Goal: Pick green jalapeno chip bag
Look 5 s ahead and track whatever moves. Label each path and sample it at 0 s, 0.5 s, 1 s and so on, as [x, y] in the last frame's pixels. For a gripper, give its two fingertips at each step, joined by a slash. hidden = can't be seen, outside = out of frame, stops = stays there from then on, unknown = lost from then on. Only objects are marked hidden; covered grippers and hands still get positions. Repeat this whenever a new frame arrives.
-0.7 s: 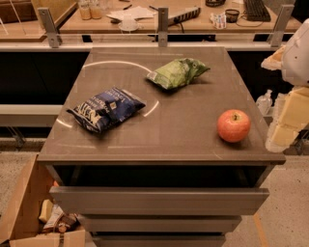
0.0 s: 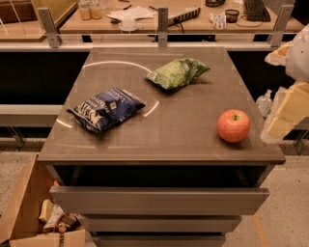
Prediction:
green jalapeno chip bag: [177, 73] [177, 73] [177, 73] [177, 73] [177, 73] [177, 73] [177, 73] [177, 72] [175, 68] [183, 59] [189, 42]
robot gripper: [267, 139]/[267, 126] [256, 119]/[259, 107] [246, 98]/[250, 88] [234, 83]/[240, 74] [220, 81]/[225, 72] [205, 79]/[211, 70] [193, 78]/[199, 68] [188, 74]/[192, 65] [191, 62]/[193, 59] [200, 49]/[202, 46] [208, 32]/[210, 29]

